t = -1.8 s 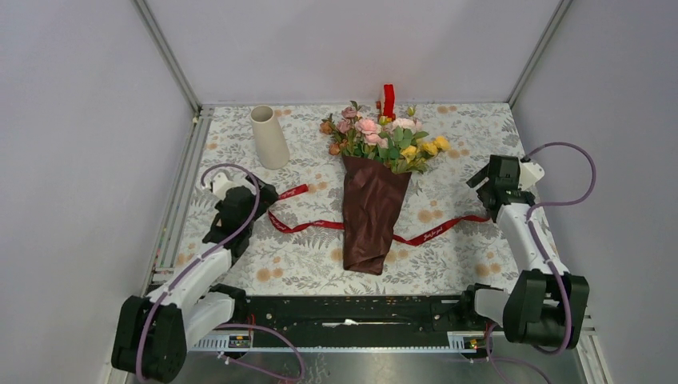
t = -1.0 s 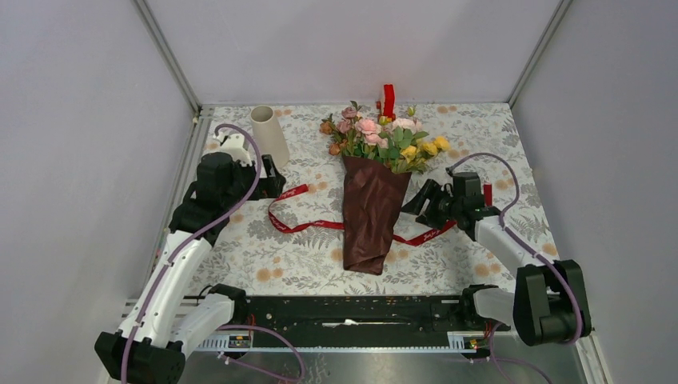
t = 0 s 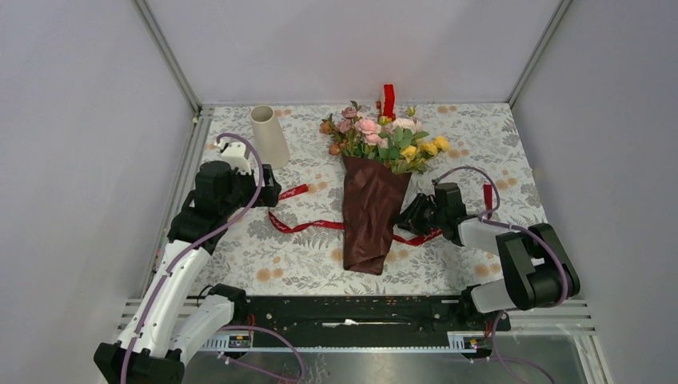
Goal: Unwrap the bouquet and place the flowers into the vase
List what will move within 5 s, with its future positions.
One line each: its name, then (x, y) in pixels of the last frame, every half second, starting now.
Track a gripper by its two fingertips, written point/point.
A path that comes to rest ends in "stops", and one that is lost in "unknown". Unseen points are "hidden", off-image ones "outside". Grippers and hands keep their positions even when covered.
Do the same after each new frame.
brown and red wrapping paper: (372, 209) (372, 209) (375, 208) (373, 207) (366, 208) (355, 213) (342, 215) (334, 216) stops
robot's left gripper: (248, 185)/(280, 186) (248, 185)/(280, 186) (248, 185)/(280, 186) (248, 185)/(280, 187) (248, 186)/(279, 188) (248, 186)/(279, 187) (255, 187)/(285, 190) (310, 217)/(334, 219) (302, 243)/(325, 237) (284, 245)/(305, 234) (282, 246)/(303, 234)
robot's right gripper: (393, 220)/(398, 224) (395, 221)/(395, 221) (403, 217)/(403, 217) (407, 212)/(407, 212) (372, 198)/(372, 198) (328, 202)/(333, 201) (348, 196)/(365, 193) (363, 219)/(377, 217) (360, 225)/(373, 224) (335, 233)/(350, 229) (316, 243)/(333, 235)

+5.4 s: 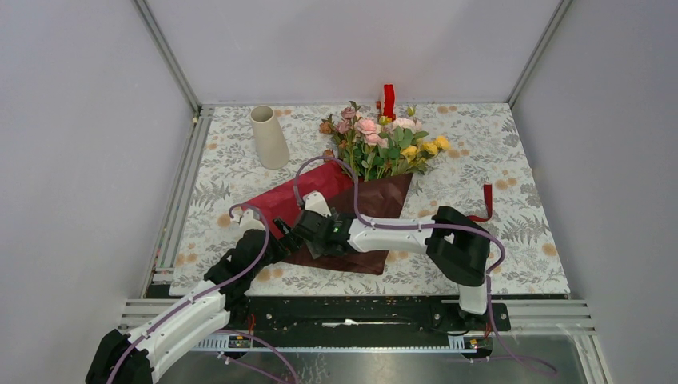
brown and red wrapping paper: (332, 216) (332, 216) (332, 216) (332, 216) (332, 216) (332, 216) (332, 216) (332, 216) (333, 216) (336, 216) (347, 218)
robot's right gripper: (318, 246)/(336, 236) (329, 238)/(338, 234) (335, 234)/(335, 234) (367, 214)/(367, 214) (408, 211)/(411, 210) (339, 244)/(360, 228) (317, 258)/(334, 237) (321, 245)/(333, 231) (331, 237)/(332, 235) (353, 218)/(353, 218) (413, 220)/(427, 220)

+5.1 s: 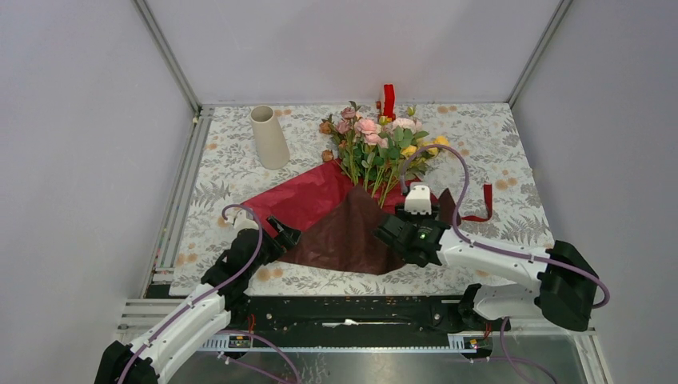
robot's left gripper: (279, 245)/(299, 232) (277, 245)/(297, 232) (278, 226)/(300, 216) (293, 245)/(313, 235) (285, 246)/(305, 234) (279, 246)/(300, 235) (287, 227)/(308, 218) (317, 238)/(338, 232) (323, 240)/(344, 235) (323, 229)/(344, 223) (323, 223)/(343, 217)
robot's right gripper: (412, 221)/(433, 221) (430, 207)/(465, 213) (392, 225)/(420, 221) (381, 257)/(406, 257) (400, 263)/(426, 270) (420, 261)/(449, 271) (400, 248)/(418, 250) (372, 263)/(387, 265) (368, 261)/(382, 265) (369, 250)/(384, 256) (374, 240)/(393, 246)

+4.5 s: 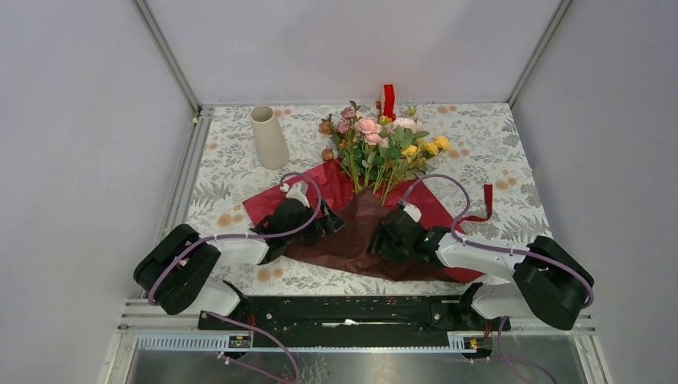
brown and red wrapping paper: (360, 224) (361, 221) (361, 222) (361, 221) (361, 221) (361, 223) (361, 226) (360, 228) (360, 231) (359, 244) (358, 249)
robot's left gripper: (323, 228)/(343, 222) (322, 223)/(343, 217) (307, 204)/(330, 199) (278, 191)/(302, 185) (276, 198)/(299, 191) (252, 219)/(272, 201) (244, 228)/(261, 207) (250, 226)/(261, 212) (260, 218)/(261, 216) stops
robot's right gripper: (369, 249)/(385, 255) (376, 240)/(397, 245) (379, 209)/(403, 208) (375, 210)/(393, 209) (378, 213)/(380, 213) (364, 240)/(365, 239) (369, 262)/(371, 260) (369, 285)/(371, 282) (372, 300)/(376, 294) (376, 300)/(384, 290) (391, 233)/(415, 233)

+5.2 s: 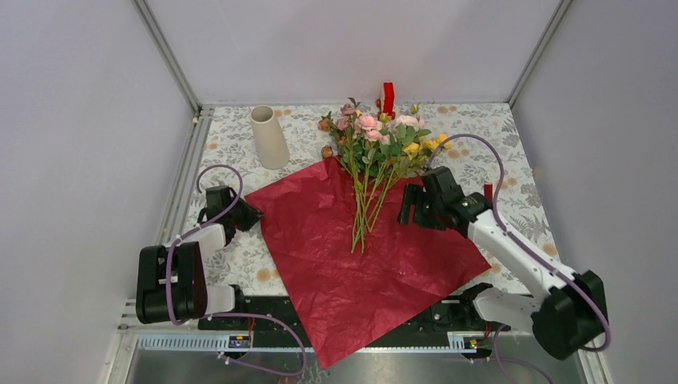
pale pink rose stem: (399, 152) (399, 152) (399, 152) (399, 152) (399, 152) (399, 152) (399, 152) (399, 152) (400, 152) (413, 137) (374, 126)
robot's left gripper: (262, 213)/(263, 213) (263, 212)/(264, 212) (264, 206)/(264, 206) (245, 205)/(259, 185) (235, 176)/(262, 164) (248, 170)/(278, 169) (239, 169)/(271, 168) (235, 169)/(267, 168) (232, 168)/(265, 167) (232, 168)/(265, 166) (298, 159)/(319, 164)
robot's right gripper: (398, 219)/(423, 223) (418, 207)/(442, 216) (423, 202)/(445, 214) (419, 190)/(439, 201) (409, 188)/(423, 196) (385, 182)/(395, 189) (387, 171)/(395, 176) (387, 171)/(393, 175) (391, 176)/(392, 177) (403, 165)/(404, 166) (384, 162)/(385, 162)

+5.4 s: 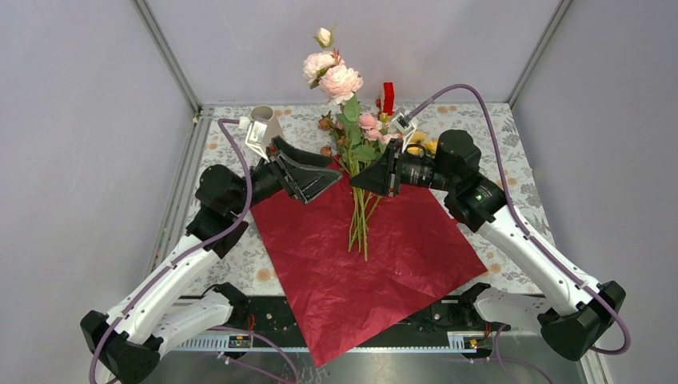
pale pink rose stem: (342, 119) (330, 125) (323, 131) (303, 104) (239, 43) (221, 4) (228, 11) (243, 51) (245, 62) (246, 71) (243, 74)
robot's left gripper: (333, 159)/(342, 172) (351, 166)/(355, 173) (353, 169)/(353, 170) (332, 145)/(333, 146) (267, 75)/(268, 75) (232, 19)/(234, 19) (236, 32)/(237, 32) (258, 77)/(259, 77) (260, 88)/(262, 88) (259, 92)/(264, 93) (257, 94)/(266, 94)
robot's right gripper: (350, 180)/(350, 179) (340, 193)/(340, 192) (339, 199)/(339, 198) (356, 191)/(369, 175) (390, 201)/(412, 186) (394, 209)/(416, 194) stops

